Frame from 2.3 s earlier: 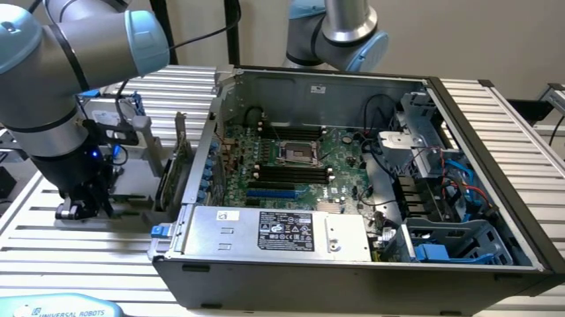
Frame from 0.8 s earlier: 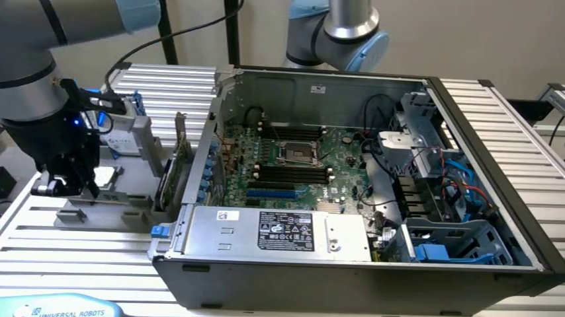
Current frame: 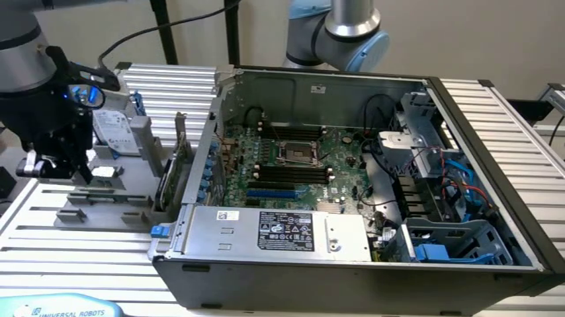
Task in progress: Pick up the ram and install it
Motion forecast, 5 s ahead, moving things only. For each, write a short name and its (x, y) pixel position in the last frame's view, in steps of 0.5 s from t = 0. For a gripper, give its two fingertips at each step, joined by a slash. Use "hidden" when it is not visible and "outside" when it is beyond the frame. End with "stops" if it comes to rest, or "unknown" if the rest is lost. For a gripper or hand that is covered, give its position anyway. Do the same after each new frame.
green RAM stick: (78, 180) (77, 171) (81, 163) (86, 156) (93, 149) (102, 142) (113, 136) (126, 132) (143, 128) (160, 126) (178, 124)
gripper: (84, 180)/(83, 182) (81, 170)/(80, 172) (84, 162)/(83, 164) (91, 156)/(90, 158) (99, 149)/(98, 151) (107, 142)/(106, 144) (118, 135)/(117, 137) (132, 131)/(131, 133) (148, 127)/(147, 129) (166, 124)/(165, 126) (184, 122)/(183, 124)

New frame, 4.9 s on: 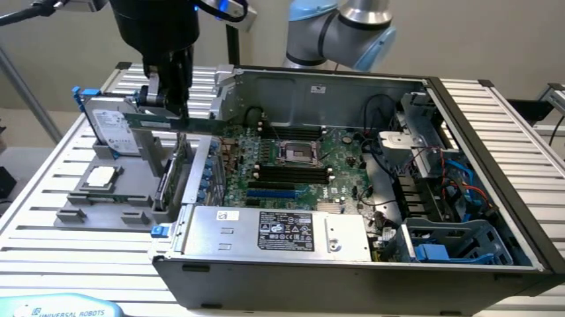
green RAM stick: (175, 124) (192, 123) (210, 122) (226, 122) (243, 122) (256, 120) (266, 119) (275, 117) (285, 115) (294, 114) (297, 114)
gripper: (180, 123)/(180, 125) (198, 121)/(197, 123) (215, 121)/(214, 123) (232, 120)/(231, 122) (248, 120)/(248, 122) (265, 120)/(265, 122) (281, 121)/(281, 122) (292, 119)/(292, 121) (295, 115)/(295, 117) (299, 111)/(299, 113) (302, 110)/(302, 112)

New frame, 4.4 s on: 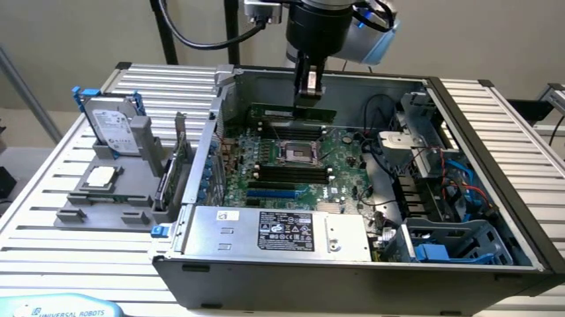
green RAM stick: (293, 114) (296, 114) (298, 114) (298, 114) (298, 114) (298, 114) (299, 117) (299, 122) (300, 127) (301, 134) (300, 140)
gripper: (298, 112)/(298, 113) (301, 110)/(301, 112) (303, 112)/(303, 113) (303, 112)/(303, 113) (303, 112)/(303, 113) (303, 112)/(303, 114) (303, 116)/(303, 117) (304, 120)/(304, 122) (305, 125)/(305, 127) (306, 132)/(306, 134) (306, 139)/(306, 141)

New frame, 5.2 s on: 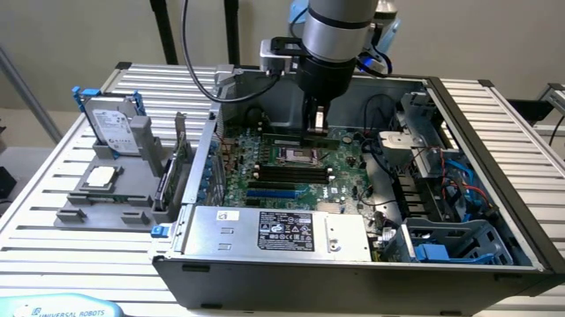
green RAM stick: (300, 143) (299, 146) (298, 149) (297, 153) (296, 157) (296, 160) (296, 164) (295, 165) stops
gripper: (305, 141)/(305, 142) (305, 145)/(305, 146) (303, 148)/(304, 150) (301, 151)/(301, 153) (300, 154)/(300, 156) (300, 157)/(301, 158) (300, 161)/(300, 162) (300, 164)/(300, 166) stops

